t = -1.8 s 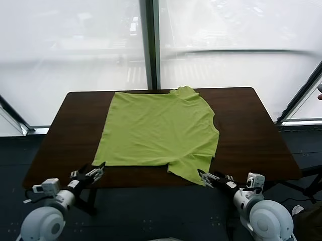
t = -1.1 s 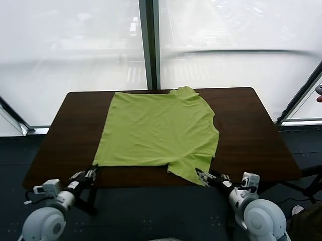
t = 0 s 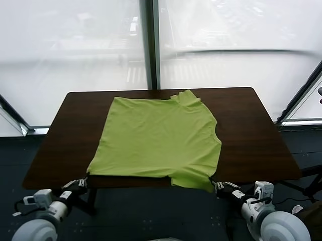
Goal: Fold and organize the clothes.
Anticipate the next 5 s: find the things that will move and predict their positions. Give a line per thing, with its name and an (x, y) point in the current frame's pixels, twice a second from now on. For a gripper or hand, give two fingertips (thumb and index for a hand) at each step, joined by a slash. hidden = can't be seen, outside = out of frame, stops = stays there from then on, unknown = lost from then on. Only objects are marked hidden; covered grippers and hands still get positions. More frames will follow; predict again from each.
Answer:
lime green T-shirt: (158, 140) (161, 135) (162, 131) (162, 127) (163, 124) stops
grey handheld controller: (321, 92) hidden hidden hidden (317, 70) (315, 70) (316, 74) (317, 79) (316, 81) stops
human hand: (321, 92)/(320, 101) outside outside outside (318, 73)/(309, 77) (315, 74)/(306, 78) (317, 77)/(308, 81) (319, 82)/(310, 86) (318, 85)/(309, 89) stops
robot's left gripper: (85, 168)/(87, 168) (87, 151)/(89, 150) (94, 130)/(95, 130) (100, 122)/(101, 122) (104, 120)/(106, 120) (101, 120)/(103, 120) (90, 122)/(105, 118) (92, 138)/(109, 134) (93, 142)/(109, 138) (101, 141)/(106, 140) (99, 142)/(101, 141)
robot's right gripper: (213, 169)/(212, 169) (216, 149)/(215, 149) (215, 141)/(213, 141) (213, 134)/(212, 134) (208, 125)/(206, 125) (210, 127)/(202, 127) (226, 140)/(209, 142) (224, 151)/(207, 154) (220, 154)/(210, 156) (217, 154)/(215, 155) (225, 152)/(224, 152)

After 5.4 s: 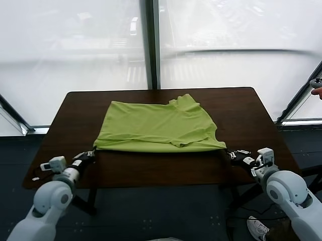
lime green T-shirt: (160, 128) (159, 133) (158, 137) stops
grey handheld controller: (317, 85) (319, 88) (320, 88) (321, 78) (317, 64) (308, 62) (304, 63) (301, 64) (300, 64) (300, 64) (302, 63)
human hand: (319, 88)/(311, 92) (321, 92)/(314, 96) (321, 93)/(315, 97) (321, 82)/(314, 86) (317, 66)/(309, 69) (309, 61)/(299, 66) (305, 62)/(295, 68) (303, 62)/(293, 69) (301, 63)/(291, 70) (302, 62)/(291, 69) (304, 62)/(293, 68)
robot's left gripper: (94, 144)/(96, 144) (92, 152)/(93, 152) (90, 158)/(93, 157) (79, 154)/(99, 151) (82, 121)/(100, 119) (95, 108)/(111, 107) (95, 106)/(111, 104) (98, 107)/(113, 105) (103, 106)/(115, 105) (108, 106)/(110, 106) (108, 104)/(109, 104)
robot's right gripper: (228, 155)/(227, 155) (228, 162)/(227, 163) (235, 160)/(220, 165) (233, 132)/(216, 135) (217, 106)/(201, 109) (206, 105)/(191, 107) (200, 107)/(186, 109) (195, 108)/(185, 110) (192, 110)/(190, 110) (191, 109)/(190, 109) (191, 104)/(190, 104)

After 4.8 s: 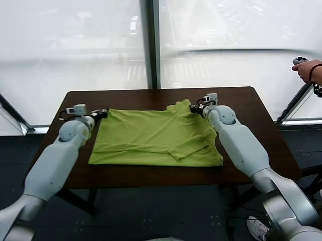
lime green T-shirt: (157, 138) (156, 136) (155, 135) (155, 138) (155, 142) (156, 145) stops
grey handheld controller: (301, 63) (305, 62) (308, 63) (315, 64) (318, 67) (318, 75) (318, 81) (320, 82) (316, 79) (311, 76) (308, 75)
human hand: (302, 62)/(292, 68) (305, 62)/(295, 68) (309, 64)/(298, 69) (315, 67)/(306, 71) (319, 71)/(310, 75) (319, 79)/(311, 82) (319, 85)/(311, 88) (320, 86)/(313, 89) (317, 82)/(309, 86) (313, 78)/(303, 82) (310, 76)/(300, 81)
robot's left gripper: (108, 105)/(110, 105) (104, 103)/(106, 103) (99, 105)/(100, 105) (99, 111)/(100, 111) (98, 115)/(100, 115) (95, 124)/(97, 124) (93, 140)/(95, 139) (89, 148)/(96, 147) (79, 141)/(97, 137) (85, 126)/(101, 122) (89, 127)/(105, 123)
robot's right gripper: (191, 105)/(189, 105) (194, 104)/(192, 104) (198, 104)/(197, 104) (202, 112)/(200, 112) (206, 130)/(205, 130) (205, 139)/(204, 139) (206, 140)/(205, 141) (211, 138)/(202, 141) (219, 124)/(203, 127) (213, 124)/(198, 125) (209, 125)/(197, 126)

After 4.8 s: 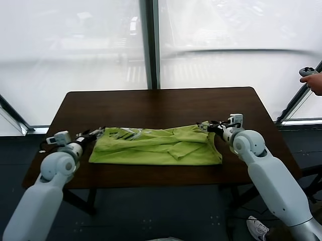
lime green T-shirt: (156, 146) (156, 146) (156, 145) (156, 144) (155, 144) (155, 144) (155, 144) (155, 144) (155, 144) (155, 144) (134, 144)
grey handheld controller: (308, 74) (308, 75) (308, 75) (308, 75) (310, 74) (313, 74) (311, 78) (310, 83) (311, 83) (312, 82) (305, 78)
human hand: (310, 75)/(300, 80) (310, 76)/(300, 81) (309, 76)/(299, 82) (309, 76)/(299, 82) (311, 75)/(301, 80) (315, 75)/(306, 81) (312, 78)/(305, 85) (310, 81)/(304, 89) (311, 82)/(305, 91) (312, 81)/(306, 90) (308, 77)/(300, 85)
robot's left gripper: (88, 127)/(104, 123) (91, 128)/(107, 124) (101, 127)/(103, 126) (97, 125)/(98, 125) (93, 125)/(99, 123) (85, 130)/(101, 125) (92, 138)/(105, 132) (90, 142)/(102, 136) (97, 144)/(109, 139) (104, 143)/(107, 142) (89, 139)/(91, 139)
robot's right gripper: (211, 125)/(196, 126) (205, 125)/(201, 126) (205, 124)/(203, 124) (206, 124)/(205, 124) (213, 120)/(200, 121) (228, 113)/(210, 117) (242, 121)/(222, 126) (243, 122)/(223, 127) (242, 122)/(221, 127) (241, 122)/(221, 126) (237, 120)/(217, 124)

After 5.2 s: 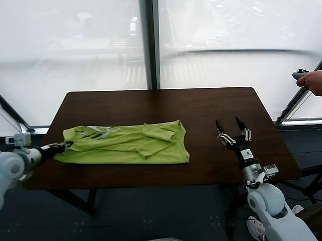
lime green T-shirt: (124, 144) (118, 144) (134, 143) (138, 143) (142, 144) stops
robot's left gripper: (72, 139)/(74, 139) (75, 136)/(77, 135) (117, 130)/(119, 130) (144, 130)/(146, 129) (152, 133)/(153, 133) (159, 138)/(161, 137) (160, 141)/(173, 137) (167, 134)/(182, 130) (124, 119)/(141, 117) (102, 126)/(119, 122) (97, 131)/(114, 127)
robot's right gripper: (233, 120)/(214, 123) (236, 121)/(216, 123) (246, 129)/(225, 129) (252, 136)/(231, 135) (252, 137)/(231, 135) (253, 138)/(232, 136) (249, 137)/(229, 135) (228, 134)/(208, 137) (190, 134)/(174, 140) (182, 128)/(166, 132) (172, 127)/(169, 128)

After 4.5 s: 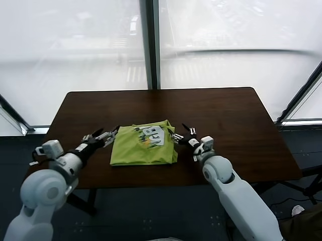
lime green T-shirt: (144, 144) (144, 144) (144, 144) (144, 144) (150, 142) (158, 140) (176, 133) (198, 126) (210, 122) stops
robot's left gripper: (102, 126)/(119, 122) (97, 131)/(114, 127) (96, 133)/(113, 129) (98, 135)/(115, 131) (96, 138)/(113, 133) (96, 139)/(113, 134) (98, 140)/(115, 135) (100, 141)/(117, 136) (104, 141)/(120, 136) (103, 144)/(119, 139) (102, 145)/(119, 140)
robot's right gripper: (182, 128)/(166, 132) (172, 127)/(169, 128) (172, 128)/(170, 128) (181, 139)/(165, 142) (173, 140)/(157, 143) (177, 137)/(176, 138) (213, 121)/(212, 122) (236, 118)/(230, 121) (231, 108)/(212, 115) (198, 114)/(182, 122) (191, 117)/(175, 125)

